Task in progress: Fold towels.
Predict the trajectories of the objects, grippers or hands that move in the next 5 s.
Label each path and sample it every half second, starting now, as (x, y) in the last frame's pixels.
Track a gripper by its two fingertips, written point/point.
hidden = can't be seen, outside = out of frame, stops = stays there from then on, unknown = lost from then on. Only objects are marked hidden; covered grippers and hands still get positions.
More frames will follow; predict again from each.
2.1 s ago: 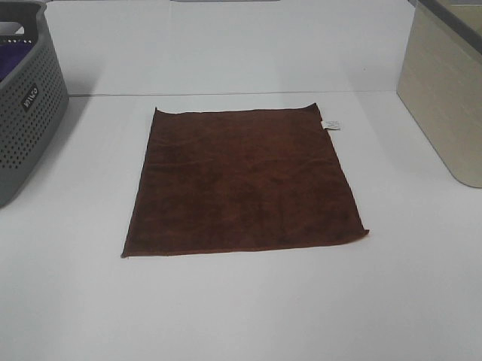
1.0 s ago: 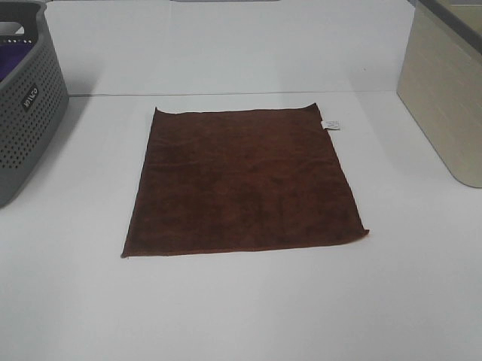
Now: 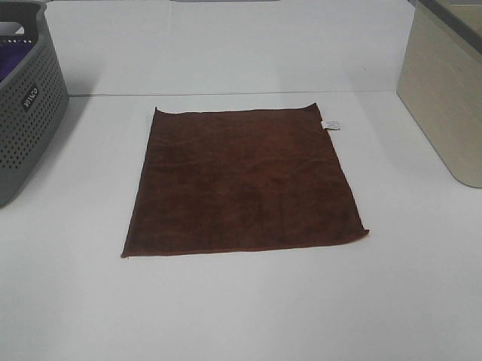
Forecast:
left gripper: outside outside outside outside outside outside outside (99, 203)/(58, 236) (141, 199)/(108, 232) (176, 201)/(149, 230) (169, 219)/(164, 226)
right gripper: outside outside outside outside outside outside outside (370, 208)/(418, 233) (370, 199)/(408, 227) (338, 207)/(369, 233) (337, 223)/(340, 231)

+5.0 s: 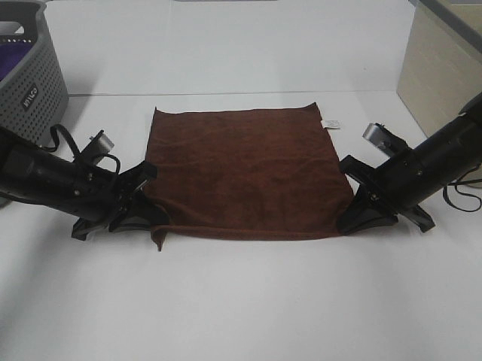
brown towel: (245, 175) (241, 204) (237, 225) (236, 200) (235, 186) (234, 183) (232, 181) stops
left gripper: (169, 219)/(164, 226) (148, 256)/(144, 263) (131, 279)/(127, 287) (142, 212)/(136, 218) (150, 157)/(144, 162) (155, 154)/(149, 159) (156, 152)/(147, 157) (150, 151)/(127, 161) (143, 151)/(106, 164) (140, 157)/(106, 172) (143, 167)/(136, 174)
right gripper: (337, 223)/(340, 231) (352, 259)/(357, 268) (362, 280)/(369, 290) (348, 199)/(353, 209) (331, 146)/(335, 154) (323, 148)/(326, 155) (316, 149)/(323, 156) (317, 149)/(336, 158) (317, 148)/(349, 160) (318, 149)/(357, 162) (319, 150)/(358, 162)

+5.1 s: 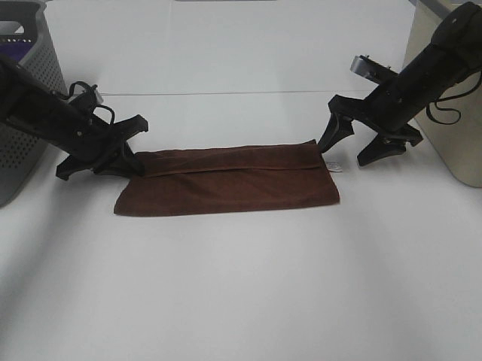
brown towel: (229, 180) (197, 171) (195, 160) (220, 170) (222, 169) (222, 169) (222, 169) (222, 169) (226, 169) (239, 166) (249, 164)
left gripper: (144, 168)/(140, 174) (124, 136)/(119, 142) (175, 99)/(169, 104) (235, 126)/(229, 132) (270, 118)/(247, 129) (256, 99)/(222, 110) (181, 104)/(147, 108) (175, 110)/(139, 114) (167, 112)/(131, 115) (156, 104)/(118, 105) (148, 98)/(108, 97)
right gripper: (319, 150)/(359, 162) (321, 151)/(359, 162) (321, 151)/(359, 162) (321, 151)/(359, 162) (319, 150)/(357, 162) (293, 136)/(327, 156) (229, 114)/(259, 140) (227, 126)/(256, 148) (234, 133)/(263, 152) (268, 125)/(300, 141) (308, 101)/(345, 114)

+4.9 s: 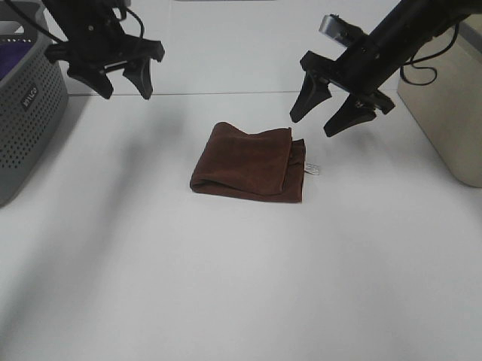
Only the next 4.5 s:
right gripper: (292, 119)/(326, 133) (353, 60)/(399, 71) (431, 113)/(478, 128) outside outside outside outside outside outside outside

